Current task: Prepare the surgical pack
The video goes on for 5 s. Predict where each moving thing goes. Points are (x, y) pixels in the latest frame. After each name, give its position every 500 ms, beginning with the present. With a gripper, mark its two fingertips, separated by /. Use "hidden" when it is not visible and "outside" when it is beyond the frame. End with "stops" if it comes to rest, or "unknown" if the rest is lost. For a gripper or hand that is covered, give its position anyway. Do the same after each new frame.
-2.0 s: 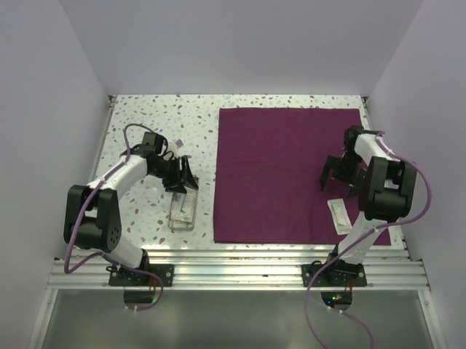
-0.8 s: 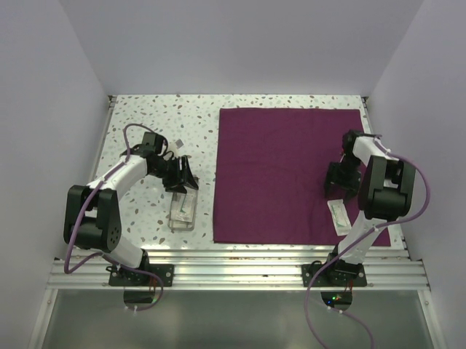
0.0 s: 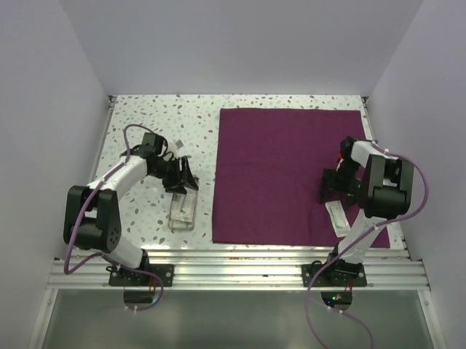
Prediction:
small white sealed packet: (338, 219) (336, 218) (336, 218) (336, 218) (337, 220) (338, 219) (313, 197) (294, 187) (283, 185) (278, 184) (245, 180)
robot's left gripper: (187, 192)/(198, 188) (187, 192)/(198, 189) (188, 192)/(198, 188) (188, 191)/(199, 187) (189, 191)/(199, 187) (188, 191)/(199, 187) (193, 186)/(206, 182) (240, 170)/(255, 175) (264, 183)/(278, 189) (282, 178)/(285, 179) (234, 163)/(234, 163)
robot's right gripper: (322, 203)/(343, 209) (328, 197)/(331, 198) (324, 185)/(339, 192) (323, 193)/(334, 196) (327, 203)/(334, 205) (331, 206)/(331, 206) (310, 175)/(310, 175) (286, 171)/(286, 171) (282, 170)/(282, 170) (281, 170)/(281, 170) (281, 153)/(297, 161)

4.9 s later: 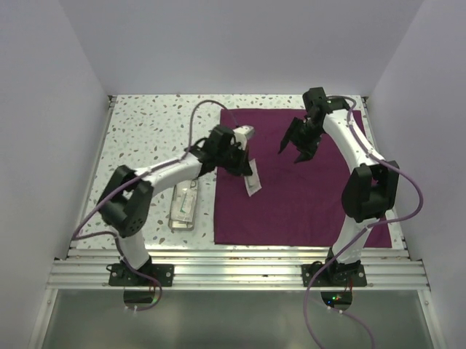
small white sealed packet: (252, 178) (213, 190) (186, 199) (184, 202) stops
robot's left gripper: (251, 173)/(251, 173) (196, 173)/(196, 173) (189, 188)/(189, 188) (188, 196)/(188, 196) (172, 187)/(184, 188) (158, 173)/(173, 174) (158, 186)/(173, 185) stops
robot's right gripper: (280, 153)/(295, 162) (279, 172)/(295, 177) (272, 173)/(288, 178) (267, 176)/(282, 181) (249, 183)/(270, 185) (223, 183)/(240, 183) (199, 194)/(210, 194) (200, 193)/(210, 193) (189, 190)/(200, 190) (192, 198)/(199, 197) (194, 198)/(195, 198)

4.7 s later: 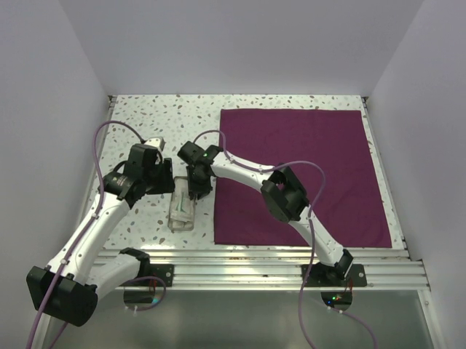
small white sealed packet: (182, 204) (185, 204) (199, 185) (268, 161) (292, 169) (301, 169) (300, 169) (300, 169) hidden hidden hidden
rectangular metal tray: (183, 204) (185, 204) (199, 183) (267, 159) (292, 165) (300, 166) (300, 166) (299, 166) (299, 166) (297, 166) (280, 176)
purple square cloth: (296, 178) (296, 178) (296, 178) (296, 178) (296, 178) (296, 178) (296, 178) (296, 178) (296, 178) (293, 179) (278, 190)
robot's left gripper: (159, 186)/(174, 185) (159, 185)/(174, 184) (162, 179)/(177, 178) (177, 181)/(190, 181) (185, 184)/(197, 183) (193, 186)/(204, 186) (197, 182)/(208, 181) (191, 180)/(202, 179) (187, 178)/(199, 177) (177, 178)/(189, 176) (164, 165)/(174, 162)
robot's right gripper: (192, 198)/(198, 198) (195, 197)/(195, 197) (208, 175)/(208, 175) (277, 153)/(277, 153) (299, 160)/(299, 160) (305, 163)/(308, 162) (288, 142)/(309, 135) (248, 143)/(269, 136) (250, 151)/(250, 151) (227, 162)/(227, 162) (211, 198)/(211, 198)

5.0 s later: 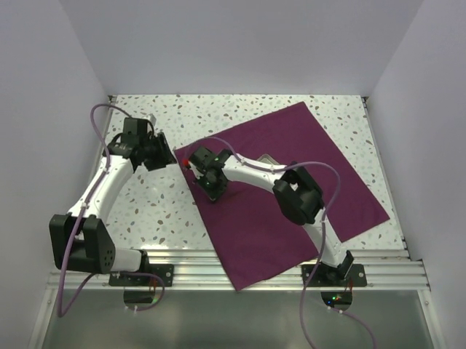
small white sealed packet: hidden (279, 180) (265, 174) (251, 168) (238, 168) (240, 172) stops
rectangular metal tray: (278, 177) (278, 177) (264, 171) (249, 166) (236, 166) (238, 170) stops
purple square cloth: (277, 191) (277, 191) (263, 186) (249, 182) (236, 182) stops
robot's left gripper: (166, 165)/(176, 161) (212, 168)/(214, 167) (212, 169)/(212, 169) (183, 175)/(183, 175) (171, 182)/(171, 182) (166, 180)/(169, 176) (164, 163)/(169, 160) (161, 164)/(166, 162) (159, 166)/(165, 163) stops
robot's right gripper: (213, 200)/(213, 200) (301, 156)/(301, 156) (314, 186)/(314, 186) (276, 163)/(276, 163) (267, 161)/(267, 161) (271, 167)/(284, 168) (264, 177)/(272, 179) (262, 177)/(266, 179) (265, 172)/(266, 172) (264, 168)/(265, 168) (262, 167)/(263, 167)

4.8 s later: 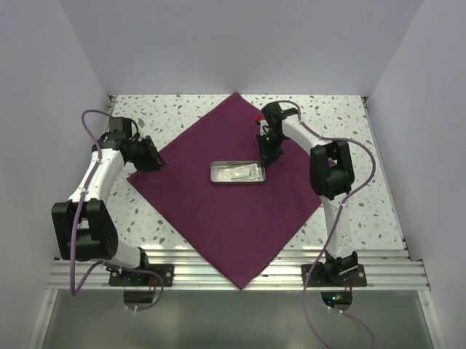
small white sealed packet: (240, 173) (237, 177) (237, 177) (237, 178) (237, 178) (237, 179) (237, 180) (237, 181) stops
rectangular metal tray: (238, 172) (235, 176) (234, 177) (234, 177) (234, 177) (234, 178) (235, 179) stops
robot's left gripper: (160, 168)/(166, 165) (161, 170)/(166, 167) (161, 170)/(166, 167) (143, 178)/(144, 178) (132, 177)/(133, 177) (130, 180)/(130, 180) (123, 178)/(125, 177) (125, 181)/(127, 180) (125, 183)/(128, 181) (126, 182)/(129, 179) (128, 178)/(133, 175)
robot's right gripper: (262, 167)/(263, 167) (259, 169)/(260, 169) (259, 170)/(259, 170) (259, 171)/(260, 171) (259, 171)/(260, 171) (259, 172)/(260, 171) (259, 173)/(260, 173) (259, 174)/(260, 174) (259, 176)/(260, 176) (256, 178)/(261, 177) (253, 177)/(274, 173)

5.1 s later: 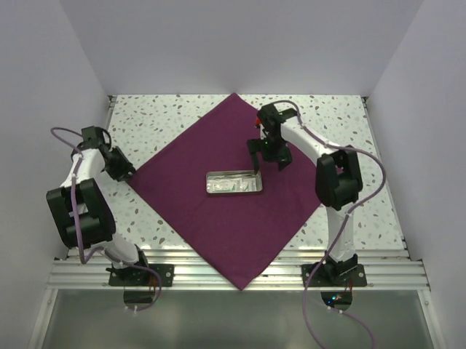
robot's left gripper: (133, 177)/(137, 173) (174, 179)/(174, 179) (202, 181)/(202, 181) (206, 177)/(206, 177) (207, 174)/(207, 174) (176, 176)/(182, 173) (179, 182)/(185, 179) stops
robot's right gripper: (256, 173)/(279, 170) (274, 184)/(274, 184) (266, 181)/(266, 181) (263, 181)/(263, 181) (264, 182)/(264, 182) (277, 175)/(293, 173) (271, 249)/(286, 253) (264, 258)/(275, 266) (263, 257)/(275, 266) (265, 254)/(281, 262) (258, 260)/(275, 272)

